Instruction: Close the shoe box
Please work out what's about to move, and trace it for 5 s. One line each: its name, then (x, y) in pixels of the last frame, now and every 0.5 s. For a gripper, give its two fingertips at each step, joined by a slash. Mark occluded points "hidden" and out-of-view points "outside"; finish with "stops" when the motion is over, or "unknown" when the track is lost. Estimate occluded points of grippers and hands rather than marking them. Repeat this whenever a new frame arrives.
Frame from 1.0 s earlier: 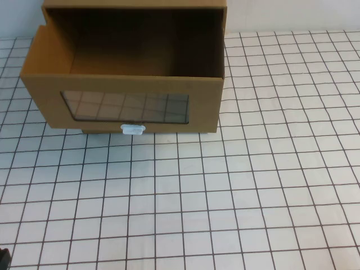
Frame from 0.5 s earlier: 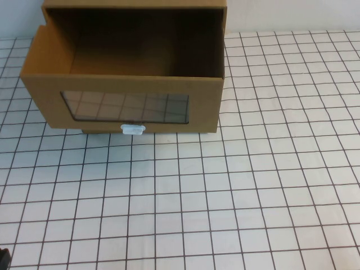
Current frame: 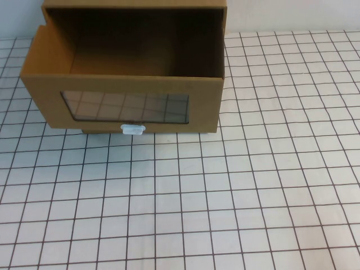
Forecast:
brown cardboard shoe box drawer with window: (125, 80) (125, 80) (125, 80) (125, 80) (125, 80) (125, 80) (127, 86) (120, 77) (121, 62) (128, 53) (128, 48)
right gripper: outside outside outside outside outside (313, 107)/(335, 148) (220, 123)/(229, 160) (163, 107)/(163, 139) (163, 81)/(160, 109) (178, 67)/(173, 92) outside

